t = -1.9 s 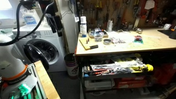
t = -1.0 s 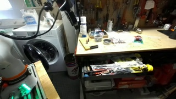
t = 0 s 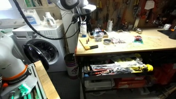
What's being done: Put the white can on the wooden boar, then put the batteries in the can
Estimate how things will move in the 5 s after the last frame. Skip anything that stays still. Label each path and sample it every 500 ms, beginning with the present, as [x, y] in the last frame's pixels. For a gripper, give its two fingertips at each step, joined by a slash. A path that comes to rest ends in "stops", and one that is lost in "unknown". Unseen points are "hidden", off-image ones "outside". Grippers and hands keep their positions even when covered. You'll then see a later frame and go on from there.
small round tin can: [107, 42] [107, 42] [107, 42] [107, 42] [107, 42] [107, 42] [108, 42] [107, 39] [96, 38] [94, 36] [93, 34]
gripper: [92, 35]/[91, 31] [103, 36]/[101, 33] [106, 41]/[105, 38] [107, 43]/[106, 39] [107, 45]/[106, 41] [107, 45]/[107, 44] [108, 45]/[108, 45] [108, 42]/[108, 42] [99, 41]/[99, 41] [97, 42]/[97, 42] [94, 40]/[94, 40]

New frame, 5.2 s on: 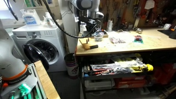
small round tin can: [89, 29] [80, 27] [79, 27] [80, 32] [82, 37] [83, 39] stops
gripper: [91, 37]/[91, 37] [81, 34]/[81, 34] [81, 34]/[80, 34] [83, 35]/[83, 35] [86, 37]/[86, 37] [87, 39]/[86, 39] [89, 37]/[84, 36] [90, 34]/[83, 32] [92, 35]/[86, 32] [90, 37]/[85, 33] [90, 40]/[88, 35]

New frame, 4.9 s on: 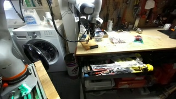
gripper: [91, 39]/[88, 35] [89, 42]/[88, 36] [88, 41]/[90, 36] [88, 41]/[91, 37] [87, 42]/[90, 38] [86, 42]/[90, 39] [86, 43]/[89, 39] stops

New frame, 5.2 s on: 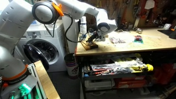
black and copper battery: [89, 44] [90, 44] [91, 45] stops
gripper: [86, 42]/[88, 40] [87, 42]/[89, 40] [88, 41]/[90, 39] [92, 40]/[92, 35] [93, 42]/[91, 36] [92, 41]/[91, 36] [90, 40]/[90, 36] [89, 41]/[91, 37] [87, 43]/[90, 39] stops

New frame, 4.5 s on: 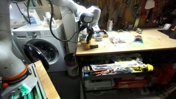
black and copper battery: [89, 42] [89, 42] [89, 42] [89, 42] [89, 42] [89, 42] [90, 43] [91, 43] [91, 43] stops
gripper: [88, 44]/[90, 40] [88, 43]/[89, 41] [88, 43]/[89, 41] [88, 43]/[89, 41] [88, 42]/[89, 42] [89, 43]/[89, 42] [90, 43]/[90, 42] [91, 44]/[91, 43] [92, 43]/[91, 43] [92, 44]/[91, 42] [93, 44]/[91, 40]

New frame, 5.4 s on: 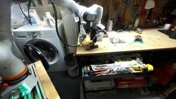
black and copper battery: [92, 45] [92, 45] [92, 45] [92, 45] [92, 45] [91, 42] [84, 38] [81, 36] [81, 38] stops
black and copper battery: [92, 44] [92, 44] [92, 44] [92, 45] [92, 44] [91, 41] [84, 37] [81, 36] [81, 38] stops
gripper: [93, 45]/[91, 41] [93, 46]/[91, 41] [93, 47]/[91, 43] [93, 46]/[92, 44] [93, 46]/[92, 44] [92, 43]/[92, 41] [85, 38]/[85, 37] [81, 36]/[80, 35] [82, 38]/[81, 36] [83, 38]/[82, 37] [84, 38]/[81, 34]

